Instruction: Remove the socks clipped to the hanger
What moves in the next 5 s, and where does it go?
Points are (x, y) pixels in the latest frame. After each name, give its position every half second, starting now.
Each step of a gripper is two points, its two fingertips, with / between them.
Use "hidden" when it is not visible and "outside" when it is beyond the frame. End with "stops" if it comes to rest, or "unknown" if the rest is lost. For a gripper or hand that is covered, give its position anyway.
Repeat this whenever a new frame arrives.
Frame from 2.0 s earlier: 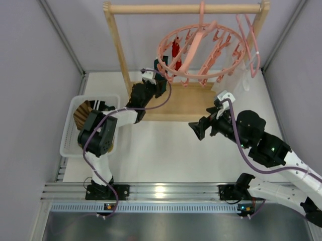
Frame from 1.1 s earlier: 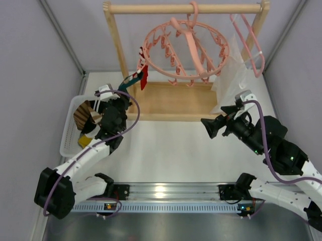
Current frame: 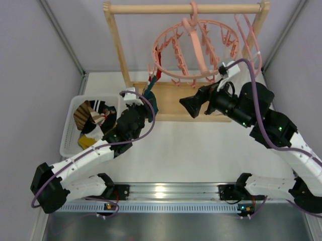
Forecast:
dark teal sock: (150, 95) (162, 95) hidden hidden hidden (177, 89) (177, 87) (177, 87) (174, 88) hidden hidden
red Santa sock: (158, 67) (152, 80) (159, 76) hidden (162, 76) (155, 74) (166, 74) (163, 72) (166, 72) (166, 71) hidden
round pink clip hanger: (196, 48) (194, 49) (195, 48) (196, 48) (197, 46) (194, 47) (201, 45) (202, 46) (202, 46) (200, 44) (196, 44)
robot's left gripper: (152, 99)/(152, 99) (166, 109)/(166, 109) (182, 105)/(182, 105) (184, 104)/(184, 104) (184, 103)/(184, 103) (185, 101)/(185, 101) (185, 103)/(185, 103) (186, 103)/(186, 103) (184, 107)/(184, 107) (175, 114)/(175, 114) (146, 109)/(146, 109)
robot's right gripper: (181, 99)/(198, 89) (162, 81)/(181, 75) (159, 81)/(178, 74) (155, 86)/(172, 77) (157, 85)/(172, 76) (158, 84)/(171, 77) (162, 78)/(172, 72) (166, 71)/(170, 69) (163, 72)/(167, 70) (161, 72)/(166, 71) (153, 77)/(163, 72)

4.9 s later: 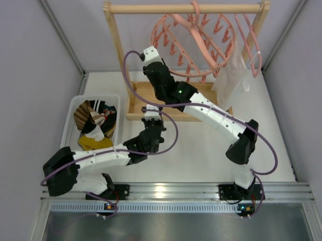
dark teal sock: hidden (115, 109) hidden (85, 135) (81, 136) stops
red Santa sock: hidden (174, 75) (156, 73) (157, 75) (160, 73) (168, 73) (158, 71) (161, 73) (162, 73) (157, 71) (139, 71)
round pink clip hanger: (193, 43) (205, 48) (200, 47) (195, 49) (196, 49) (197, 49) (196, 48) (198, 49) (197, 49) (197, 49) (192, 50)
robot's left gripper: (158, 113)/(158, 113) (118, 112)/(118, 112) (94, 104)/(94, 104) (81, 118)/(95, 104) (124, 92)/(140, 89) (147, 87)/(164, 91) (148, 82)/(164, 86) (152, 84)/(167, 88) (156, 81)/(171, 84) (164, 77)/(165, 77) (144, 79)/(144, 79)
robot's right gripper: (156, 75)/(162, 71) (150, 87)/(169, 75) (160, 114)/(174, 98) (170, 120)/(183, 102) (184, 124)/(199, 107) (207, 124)/(223, 108) (231, 119)/(249, 105) (220, 122)/(238, 108) (212, 125)/(229, 110) (206, 126)/(223, 111) (205, 127)/(221, 112)

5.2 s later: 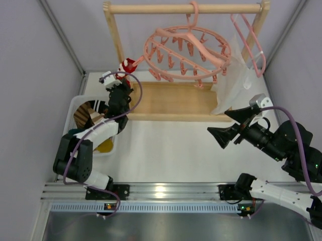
red Santa sock: (126, 71) (120, 74) (136, 81) (151, 88) (161, 90) hidden (185, 90) (185, 90) (185, 91) (184, 92) (182, 93)
round pink clip hanger: (187, 51) (174, 51) (176, 50) (177, 50) (179, 48) (178, 48) (177, 48) (177, 48) (178, 47) (179, 45) (178, 44)
robot's left gripper: (123, 78)/(123, 78) (119, 78)/(119, 78) (144, 88)/(144, 88) (165, 97)/(165, 97) (179, 94)/(179, 94) (185, 93)/(185, 93) (187, 92)/(187, 92) (187, 92)/(187, 92) (187, 96)/(187, 96) (187, 97)/(187, 97) (186, 103)/(186, 103)
robot's right gripper: (208, 126)/(224, 111) (207, 120)/(225, 107) (204, 102)/(225, 94) (178, 84)/(199, 74) (156, 87)/(174, 77) (157, 88)/(175, 78) (159, 93)/(177, 83) (158, 92)/(175, 83) (166, 84)/(179, 77) (175, 76)/(180, 74) (172, 76)/(176, 74)

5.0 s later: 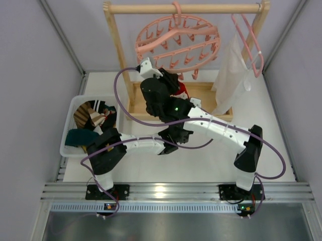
red Santa sock: (183, 93) (180, 94) hidden (147, 118) (120, 120) (101, 118) (90, 111) (99, 110) (97, 108) stops
round pink clip hanger: (178, 44) (177, 44) (175, 44) (184, 44) (177, 50) (181, 48) (176, 51) stops
robot's left gripper: (187, 102)/(187, 102) (187, 107)/(187, 107) (184, 111)/(184, 111) (160, 119)/(160, 119) (135, 120)/(135, 120) (112, 113)/(112, 113) (96, 110)/(96, 110) (85, 114)/(102, 105) (89, 116)/(109, 112) (88, 124)/(109, 123) (88, 130)/(109, 130)
robot's right gripper: (172, 76)/(176, 74) (170, 77)/(174, 75) (167, 78)/(172, 75) (157, 87)/(174, 78) (156, 100)/(175, 85) (177, 122)/(195, 107) (193, 131)/(211, 118) (196, 132)/(214, 120) (208, 126)/(229, 122) (239, 124)/(263, 124) (246, 127)/(270, 127)

